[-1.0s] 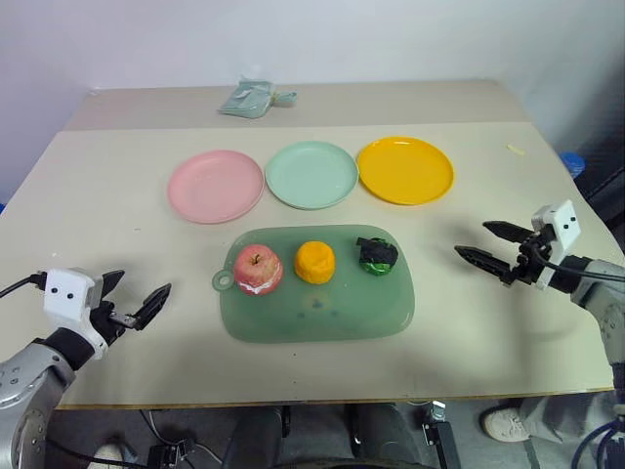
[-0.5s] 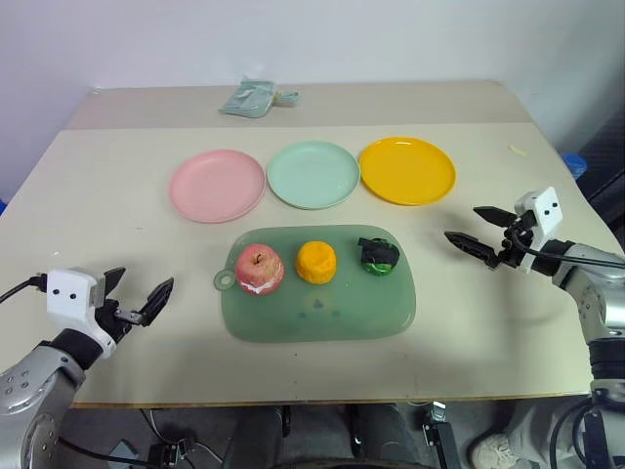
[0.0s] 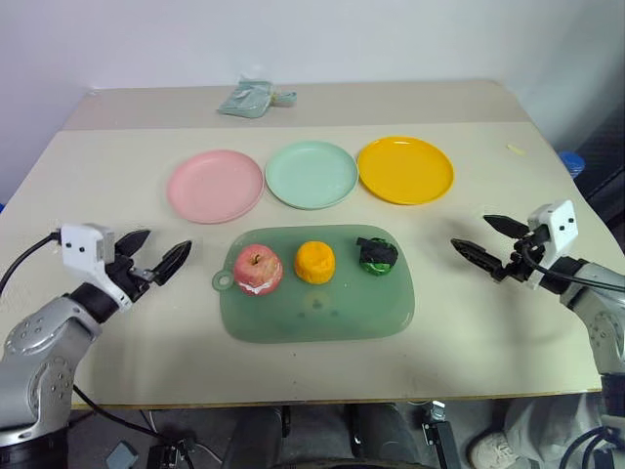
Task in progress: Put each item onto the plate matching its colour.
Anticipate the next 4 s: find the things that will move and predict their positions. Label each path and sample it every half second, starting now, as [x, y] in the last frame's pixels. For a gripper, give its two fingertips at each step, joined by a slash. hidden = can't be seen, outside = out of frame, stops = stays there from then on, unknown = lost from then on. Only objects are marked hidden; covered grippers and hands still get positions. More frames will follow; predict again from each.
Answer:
red apple: [258, 270] [256, 265] [235, 229] [192, 178] [194, 187] stops
yellow-orange fruit: [314, 262] [314, 262] [314, 262] [314, 262] [316, 261] [350, 222] [400, 167] [405, 171] [410, 174]
green item with black tape: [377, 255] [377, 255] [377, 255] [377, 255] [377, 255] hidden [369, 244] [348, 217] [327, 191]
left gripper: [150, 230]/[191, 240] [233, 242]/[252, 277] [220, 219]/[245, 237] [173, 170]/[211, 181] [190, 208]/[226, 234] [223, 263]/[250, 299] [227, 258]/[255, 293] [208, 245]/[240, 274] [188, 233]/[226, 256]
right gripper: [450, 239]/[482, 216] [413, 277]/[434, 241] [401, 275]/[424, 239] [368, 264]/[391, 226] [318, 262]/[340, 225] [333, 229]/[355, 202] [365, 171]/[388, 151] [338, 183]/[358, 164] [311, 194]/[329, 177]

